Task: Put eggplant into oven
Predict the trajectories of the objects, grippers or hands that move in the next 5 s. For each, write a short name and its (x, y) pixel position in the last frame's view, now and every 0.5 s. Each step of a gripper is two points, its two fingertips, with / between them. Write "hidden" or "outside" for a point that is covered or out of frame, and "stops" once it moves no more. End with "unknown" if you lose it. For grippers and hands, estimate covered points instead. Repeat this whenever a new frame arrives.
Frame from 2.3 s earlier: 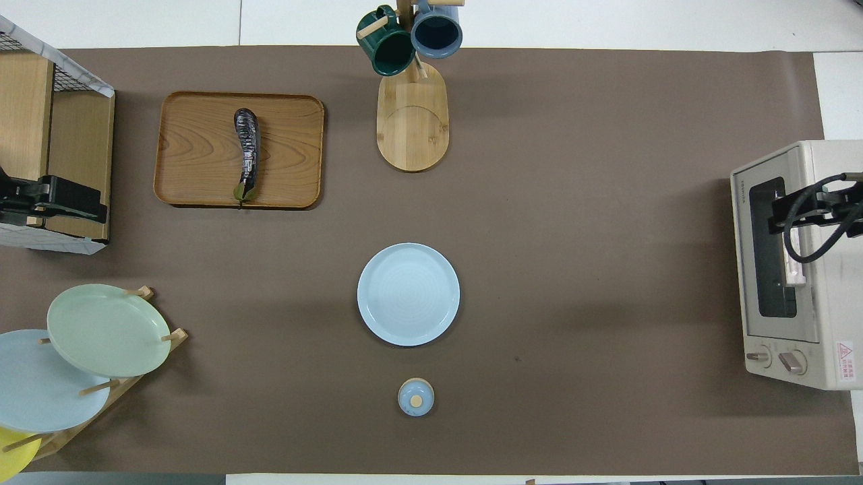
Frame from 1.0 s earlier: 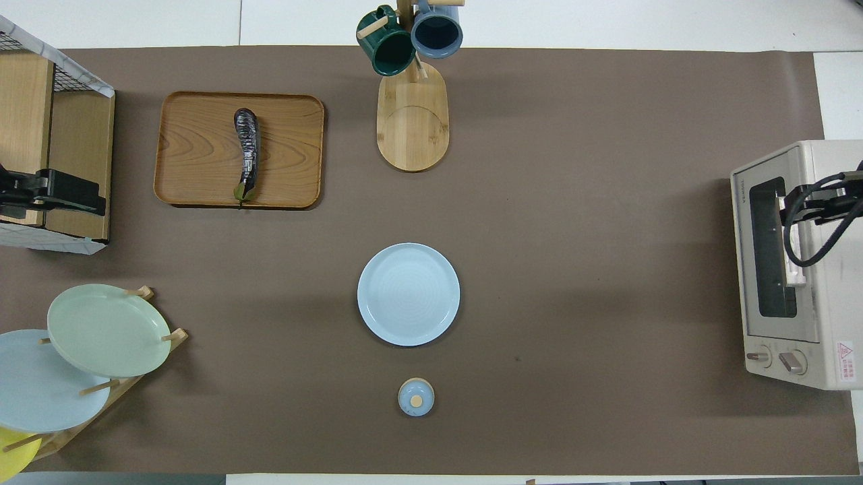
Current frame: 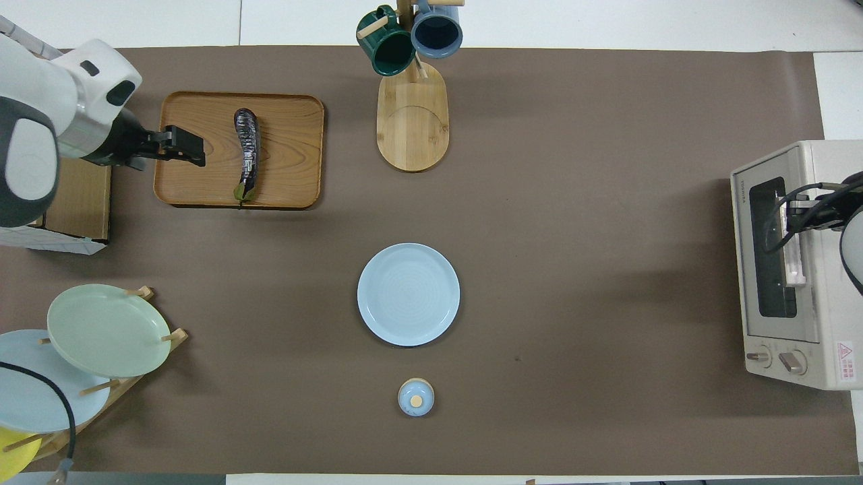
dark purple eggplant: (247, 155) (247, 155) (247, 155) (246, 155) (242, 148) (285, 178) (376, 251) (409, 291) (409, 296) (407, 295) hidden
toaster oven door with window: (774, 245) (774, 245) (771, 245) (738, 248) (709, 252) (699, 253) stops
robot's left gripper: (227, 148)/(177, 152) (261, 144)/(214, 144) (268, 155)/(223, 154) (260, 159)/(238, 158) (254, 152)/(241, 151) (271, 170)/(255, 170) (397, 250)/(382, 252) (418, 291)/(404, 293) (422, 295)/(409, 296) (403, 271)/(355, 274) (246, 210)/(187, 212)
robot's right gripper: (788, 228)/(787, 228) (789, 231)/(789, 231) (782, 231)/(782, 231) (707, 234)/(706, 234) (666, 233)/(665, 233) (641, 233)/(640, 233) (590, 220)/(588, 220) (580, 212)/(554, 207) (586, 206)/(559, 201) (580, 205)/(551, 200) (503, 213)/(472, 208)

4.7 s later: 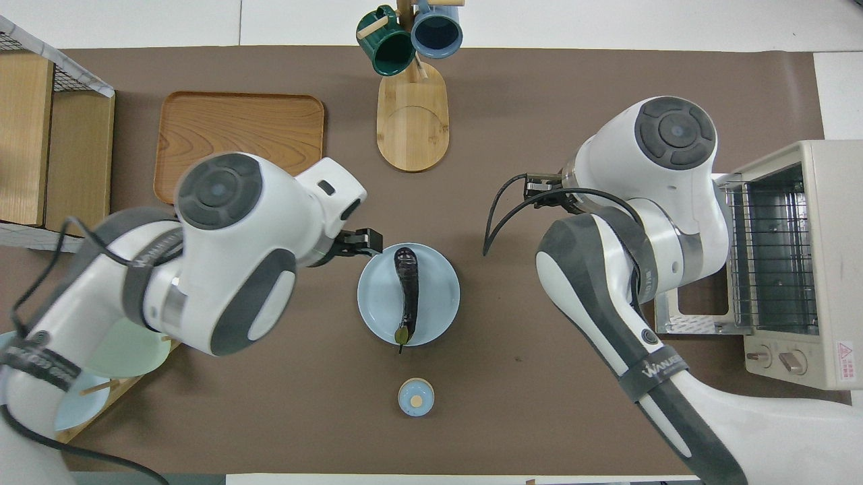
dark purple eggplant: (407, 295) hidden (407, 295) (407, 295) (430, 281) (489, 252) (595, 218) hidden hidden hidden hidden
light blue plate: (409, 294) (409, 294) (409, 294) (409, 294) (419, 283) (468, 257) (580, 223) (693, 234) (758, 241) hidden hidden
robot's left gripper: (369, 248)/(314, 251) (208, 208)/(148, 209) (148, 217)/(81, 216) (124, 209)/(52, 209) (133, 210)/(62, 209) (134, 211)/(63, 209) (117, 209)/(46, 210) stops
robot's right gripper: (571, 205)/(540, 201) (453, 223)/(422, 217) (360, 254)/(329, 250) (378, 269)/(350, 267) (373, 275)/(370, 275) (410, 252)/(409, 252) (555, 213)/(553, 213) (670, 231)/(668, 231) (723, 247)/(721, 247) (721, 249)/(693, 249) (652, 238)/(651, 238)

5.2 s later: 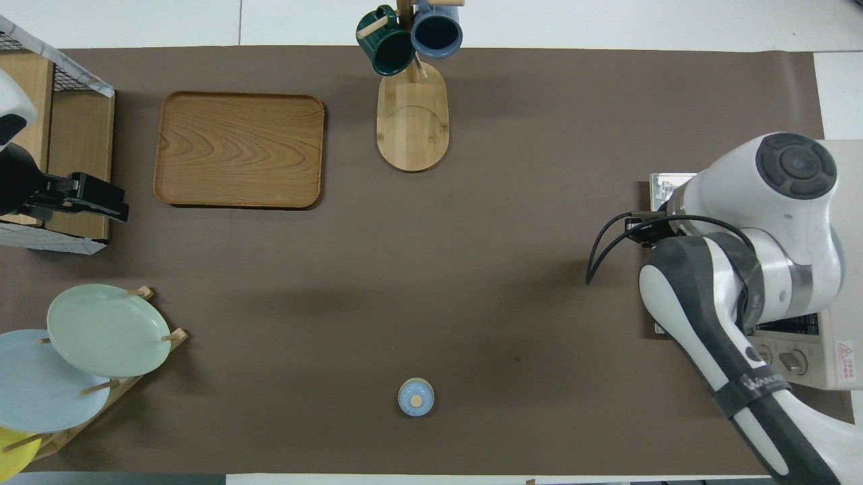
light blue plate: hidden (779, 251) (779, 251) (779, 251) hidden hidden hidden (806, 251) stops
toaster oven door with window: (699, 253) (699, 253) (699, 253) (699, 253) (714, 251) (752, 246) (766, 246) (774, 245) stops
robot's right gripper: (633, 245)/(633, 245) (627, 251)/(626, 251) (639, 254)/(638, 254) (645, 253)/(645, 253) (689, 240)/(688, 240) (759, 236)/(759, 236) (785, 236)/(785, 236) (816, 221)/(787, 224) (859, 213)/(789, 218) (832, 213)/(762, 219) (836, 223)/(764, 226)

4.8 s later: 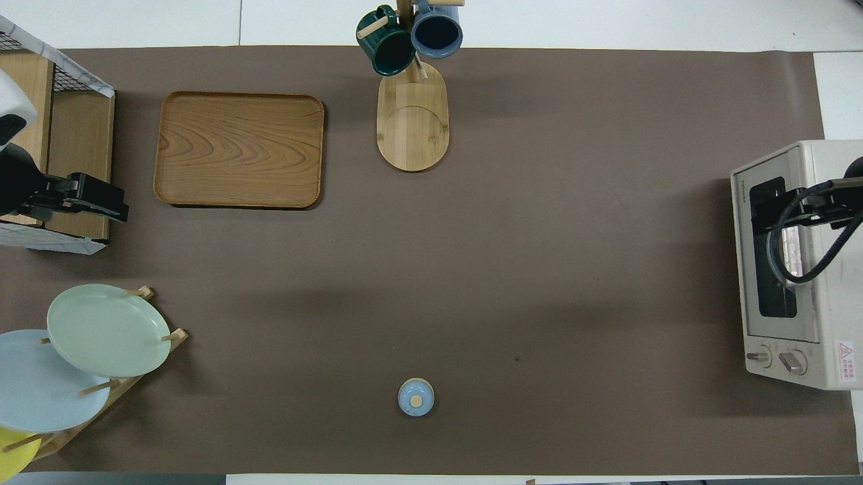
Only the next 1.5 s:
robot's right gripper: (830, 220)/(758, 225) (837, 221)/(765, 225) (843, 222)/(771, 224) (851, 221)/(777, 220)

